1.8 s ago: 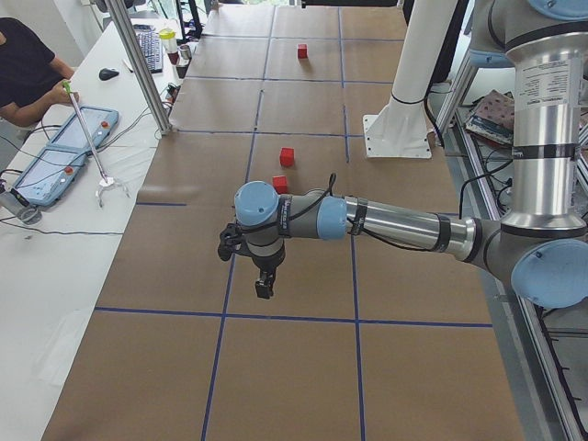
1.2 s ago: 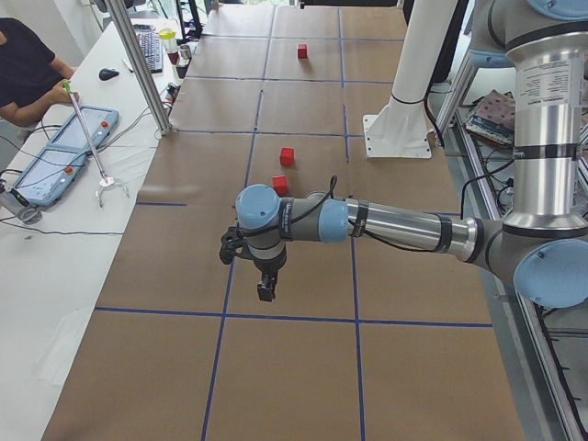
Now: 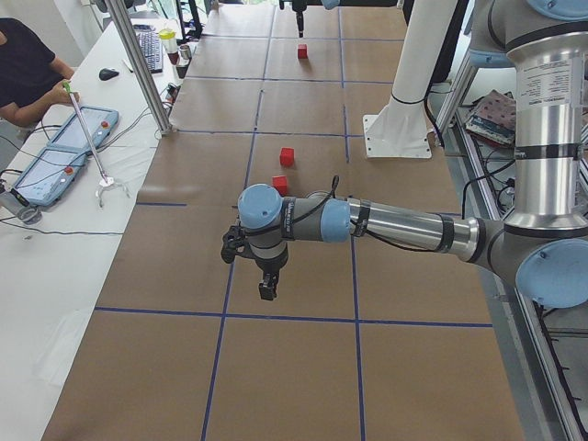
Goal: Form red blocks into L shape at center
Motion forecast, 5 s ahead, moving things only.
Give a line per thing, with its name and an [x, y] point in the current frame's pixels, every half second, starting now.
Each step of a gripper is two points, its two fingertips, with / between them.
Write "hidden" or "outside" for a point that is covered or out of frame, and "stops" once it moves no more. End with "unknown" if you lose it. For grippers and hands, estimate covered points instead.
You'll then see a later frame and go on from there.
red block: [302, 51] [302, 51] [302, 51] [302, 52] [300, 55] [299, 58] [297, 62] [300, 90] [298, 114] [299, 125] [300, 128]
robot's left gripper: [273, 295]/[281, 264] [273, 295]/[281, 264] [273, 294]/[281, 263] [272, 292]/[281, 261] [272, 288]/[281, 258] [272, 288]/[280, 257] [271, 287]/[280, 256] [270, 285]/[280, 255] [269, 284]/[279, 254] stops
robot's right gripper: [302, 40]/[301, 32] [303, 47]/[302, 39] [301, 52]/[300, 43] [303, 54]/[301, 45] [305, 58]/[303, 50] [301, 58]/[300, 52] [298, 70]/[297, 65] [300, 99]/[301, 94] [296, 124]/[298, 119] [298, 134]/[300, 128] [299, 136]/[301, 130]

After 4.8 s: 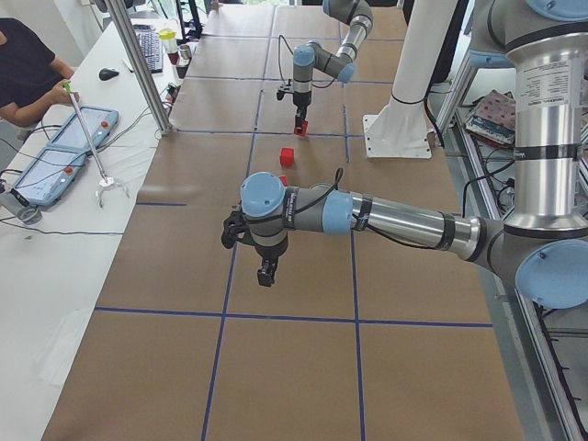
red block: [287, 156] [287, 156] [287, 156] hidden hidden hidden hidden [287, 156] [287, 156] [285, 150] [280, 135]
robot's left gripper: [270, 281]/[280, 250] [270, 281]/[280, 250] [269, 278]/[279, 248] [260, 247]/[270, 220] [272, 197]/[278, 174] [283, 163]/[289, 145] [285, 159]/[291, 143] [283, 163]/[288, 148] [283, 164]/[288, 150] [282, 154]/[285, 145] [279, 139]/[281, 131]
robot's right gripper: [299, 135]/[301, 129] [299, 136]/[301, 128] [297, 132]/[300, 122] [291, 104]/[294, 96] [294, 83]/[297, 77] [298, 77]/[301, 71] [300, 67]/[303, 60] stops

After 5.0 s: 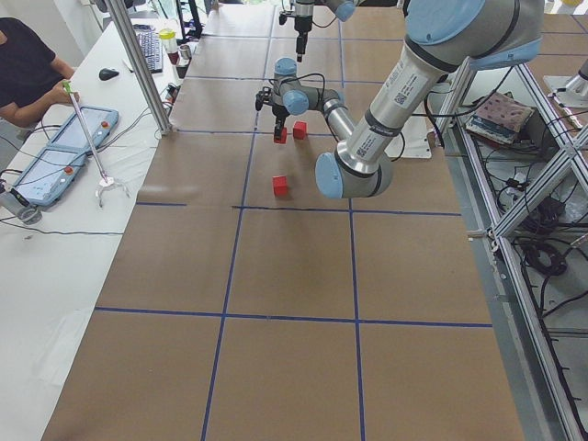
robot's left gripper: [279, 140]/[281, 131] [283, 133]/[285, 125] [287, 133]/[288, 125] [288, 133]/[289, 125] [288, 134]/[289, 126] [288, 134]/[289, 126] [288, 135]/[290, 121] [283, 134]/[285, 119] [277, 155]/[277, 138] [275, 179]/[272, 162] [276, 186]/[273, 170]

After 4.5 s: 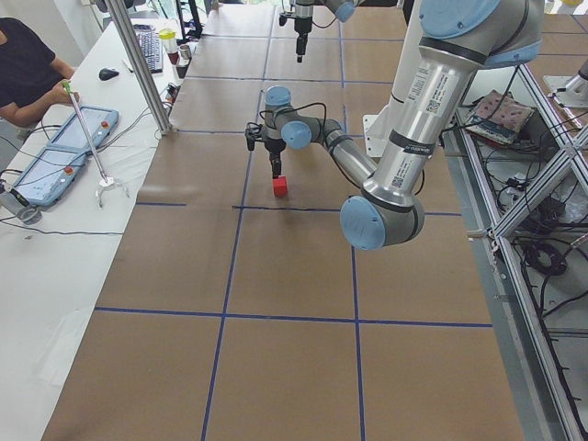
red block: [280, 186] [280, 186] [280, 186] [280, 186] [280, 186] [280, 186] [281, 172] [281, 152] [282, 139] [285, 137] [288, 136]
robot's left gripper: [275, 178]/[272, 161] [276, 186]/[273, 170] [276, 191]/[273, 174] [275, 194]/[272, 177] [277, 195]/[274, 179] [279, 193]/[276, 178] [277, 181]/[275, 171] [278, 159]/[272, 150] [288, 142]/[277, 137] [292, 143]/[279, 141] [294, 140]/[281, 139]

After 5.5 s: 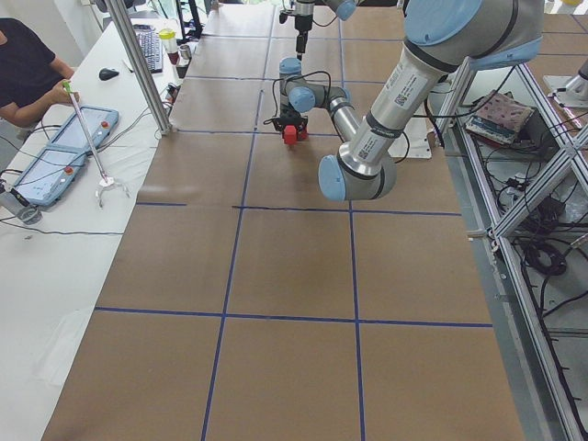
robot's left gripper: [296, 138]/[284, 138] [297, 138]/[285, 138] [296, 138]/[284, 138] [296, 139]/[284, 138] [296, 139]/[284, 139] [296, 140]/[284, 139] [296, 139]/[282, 138] [299, 136]/[279, 135] [298, 131]/[277, 129] [304, 136]/[284, 127] [300, 159]/[286, 145]
robot's right gripper: [300, 64]/[304, 57] [301, 64]/[304, 57] [301, 64]/[304, 57] [301, 64]/[304, 57] [301, 64]/[304, 57] [301, 64]/[304, 57] [301, 64]/[304, 57] [301, 64]/[304, 57] [301, 64]/[304, 57] [300, 58]/[303, 50] [291, 43]/[292, 35]

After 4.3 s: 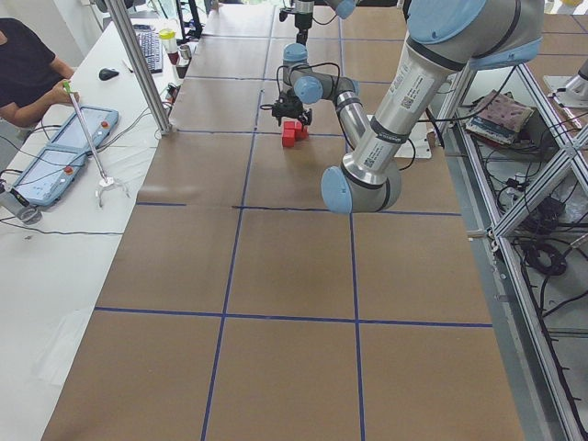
robot's left gripper: [302, 132]/[281, 126] [303, 147]/[287, 135] [289, 184]/[281, 166] [276, 227]/[277, 204] [272, 289]/[281, 260] [284, 306]/[293, 274] [285, 306]/[291, 273] stops
robot's right gripper: [300, 61]/[304, 54] [295, 50]/[297, 42] [289, 30]/[289, 23] [298, 17]/[297, 11] [304, 10]/[303, 4] [306, 7]/outside [309, 7]/[308, 0] stops

